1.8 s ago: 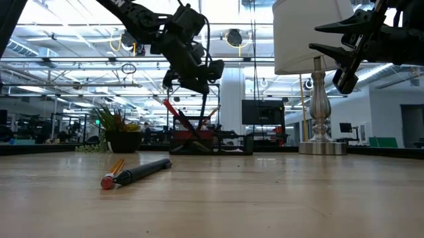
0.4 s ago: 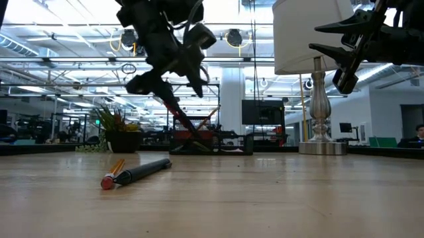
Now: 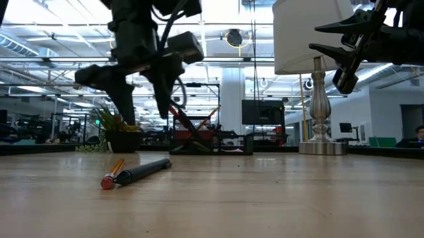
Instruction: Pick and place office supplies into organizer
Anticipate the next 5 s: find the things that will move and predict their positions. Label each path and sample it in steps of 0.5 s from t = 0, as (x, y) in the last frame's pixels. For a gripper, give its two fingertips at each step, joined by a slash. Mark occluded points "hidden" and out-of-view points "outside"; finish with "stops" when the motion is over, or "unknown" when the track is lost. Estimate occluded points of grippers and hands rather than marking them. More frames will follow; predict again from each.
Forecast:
black pen: (142, 171) (142, 171) (142, 171) (143, 171) (143, 172) (144, 172) (143, 172) (140, 172) (151, 160) (176, 125) (194, 92)
yellow pencil with eraser: (113, 174) (113, 174) (113, 174) (112, 174) (110, 174) (108, 174) (105, 174) (98, 175) (94, 175) stops
robot's left gripper: (137, 127)/(166, 118) (155, 132)/(189, 128) (144, 146)/(179, 146) (154, 153)/(187, 153) (160, 165)/(194, 165) (154, 174)/(189, 175) (160, 176)/(182, 176) (169, 175)/(178, 175) (180, 161)/(187, 161) (199, 113)/(205, 113) (204, 77)/(208, 77)

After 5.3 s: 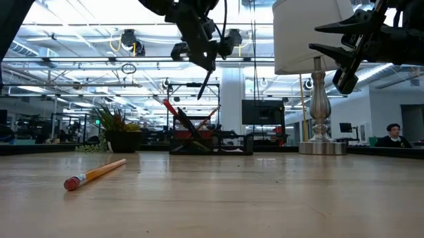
black pen: (205, 84) (202, 102) (195, 120) (192, 128) stops
yellow pencil with eraser: (94, 175) (94, 175) (94, 175) (94, 175) (94, 175) (94, 175) (94, 175) (94, 175) (94, 175) (91, 175) (82, 175)
robot's left gripper: (211, 68)/(215, 68) (208, 86)/(211, 86) (204, 93)/(213, 91) (208, 85)/(224, 77) (182, 100)/(201, 79) (133, 111)/(99, 93) (151, 103)/(98, 106) (135, 108)/(63, 116) (113, 146)/(46, 158) (115, 162)/(48, 179) (106, 181)/(46, 196)

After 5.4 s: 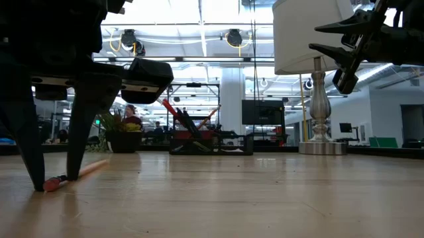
yellow pencil with eraser: (75, 175) (113, 167) (152, 158) stops
robot's left gripper: (76, 190)/(49, 196) (106, 185)/(102, 186) (180, 129)/(179, 130) (180, 129)/(181, 129) (145, 126)/(154, 127) (140, 132)/(152, 130) (163, 127)/(174, 126) (172, 143)/(183, 144) (178, 147)/(189, 147) (167, 158)/(177, 159) (167, 161)/(175, 162)

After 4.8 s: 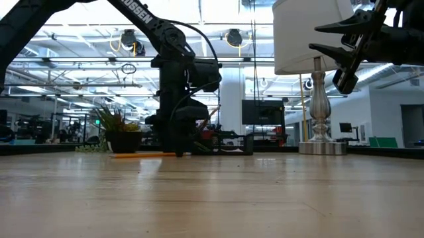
yellow pencil with eraser: (150, 155) (155, 156) (157, 153) (169, 136) (191, 107) (205, 74) (202, 80) (201, 90) (196, 109) (194, 119) (194, 119)
robot's left gripper: (166, 160)/(176, 161) (170, 162)/(172, 162) (171, 157)/(172, 157) (189, 140)/(190, 140) (206, 98)/(207, 97) (213, 64)/(214, 63) (208, 69)/(210, 69) (208, 73)/(208, 73) (205, 76)/(211, 75) (207, 95)/(215, 92) (193, 58)/(194, 53)

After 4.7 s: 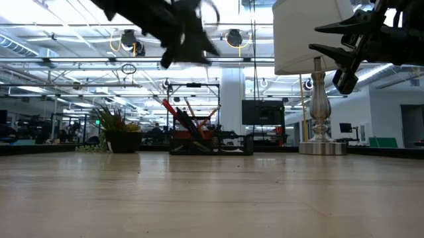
robot's left gripper: (212, 68)/(218, 60) (176, 58)/(176, 50) (143, 48)/(139, 37) (124, 31)/(115, 17) (117, 20)/(106, 6) (119, 27)/(107, 14) (120, 29)/(110, 15) stops
robot's right gripper: (318, 44)/(314, 57) (318, 44)/(314, 57) (318, 45)/(314, 58) (318, 45)/(314, 59) (339, 11)/(331, 25) outside outside/(350, 3) (336, 68)/(331, 73) stops

